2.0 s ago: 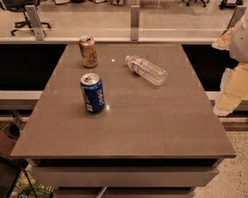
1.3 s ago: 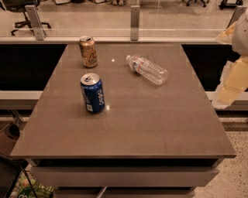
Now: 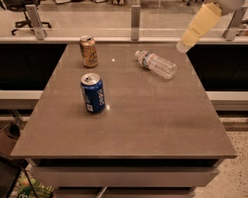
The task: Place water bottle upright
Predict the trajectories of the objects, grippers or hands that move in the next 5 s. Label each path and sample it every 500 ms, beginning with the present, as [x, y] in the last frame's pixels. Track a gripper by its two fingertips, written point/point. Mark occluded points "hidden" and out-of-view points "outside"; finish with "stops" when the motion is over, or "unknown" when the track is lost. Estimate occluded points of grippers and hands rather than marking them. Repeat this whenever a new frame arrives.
clear plastic water bottle: [157, 65] [154, 67] [150, 69] [149, 69] [151, 68] [154, 66] [157, 64] [158, 64] [157, 64] [155, 65] [152, 66]
robot gripper with yellow fingers: [181, 49]/[199, 19] [166, 42]/[185, 15] [155, 42]/[174, 17] [148, 44]/[167, 20] [139, 47]/[158, 24] [132, 52]/[153, 30] [129, 58]/[151, 37] [133, 64]/[155, 44] [135, 67]/[157, 47] [138, 69]/[157, 50] [140, 69]/[154, 54]

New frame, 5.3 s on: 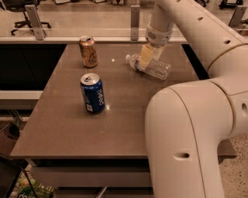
clear plastic water bottle: [149, 67] [149, 65] [149, 65] [150, 64] [154, 63] [164, 59] [170, 52] [173, 43] [170, 38] [165, 36] [159, 34]
robot gripper with yellow fingers: [141, 69]/[152, 57] [142, 68]/[152, 56] [141, 68]/[152, 55] [142, 67]/[152, 55] [147, 66]/[157, 55] [156, 60]/[165, 51] [164, 53]/[171, 44] [166, 45]/[172, 36] [163, 41]/[168, 32] [158, 39]/[163, 31] [154, 38]/[158, 30]

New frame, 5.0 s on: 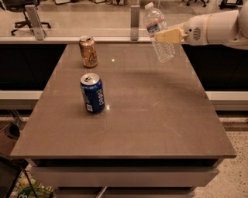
clear plastic water bottle: [159, 34] [153, 32] [148, 35] [145, 39] [145, 45] [146, 45] [146, 45] [148, 45] [151, 45] [152, 47] [152, 47]
robot gripper with yellow fingers: [154, 38]/[158, 30] [148, 37]/[152, 30] [143, 40]/[148, 33] [141, 44]/[146, 37] [141, 49]/[146, 43] [141, 50]/[147, 44] [141, 50]/[147, 44] [144, 50]/[150, 44] [146, 49]/[152, 44] [147, 51]/[153, 46] [147, 51]/[153, 46]

